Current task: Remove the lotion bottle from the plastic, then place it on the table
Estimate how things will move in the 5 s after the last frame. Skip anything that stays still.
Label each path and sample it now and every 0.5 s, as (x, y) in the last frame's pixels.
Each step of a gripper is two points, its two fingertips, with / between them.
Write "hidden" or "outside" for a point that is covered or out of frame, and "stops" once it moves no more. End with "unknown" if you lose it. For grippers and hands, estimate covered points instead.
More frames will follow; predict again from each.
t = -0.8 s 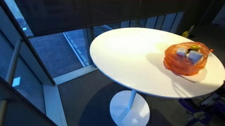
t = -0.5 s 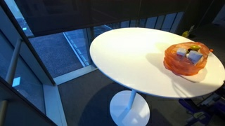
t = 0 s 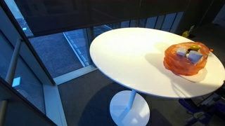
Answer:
white lotion bottle: (191, 62) (191, 62) (191, 62) (191, 62) (191, 62) (191, 62) (191, 62) (191, 62) (191, 62) (190, 62) (188, 57)
gripper: outside outside outside (220, 24)/(218, 26) (218, 26)/(214, 29) (218, 31)/(215, 34) (216, 37)/(213, 41) (206, 42)/(201, 45) (201, 49)/(195, 53) (198, 55)/(194, 58) (196, 53)/(193, 55)

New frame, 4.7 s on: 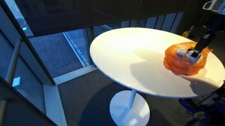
white lotion bottle: (190, 62) (186, 54) (183, 46) (179, 39) (171, 49) (165, 56) (163, 59) stops
gripper: (196, 56)/(193, 57) (197, 49)/(195, 50) (196, 35)/(194, 36) (187, 31)/(185, 32) (177, 41)/(175, 43) (170, 49)/(168, 51) (170, 50)/(167, 53) (181, 38)/(176, 41) (207, 16)/(201, 18) outside unknown

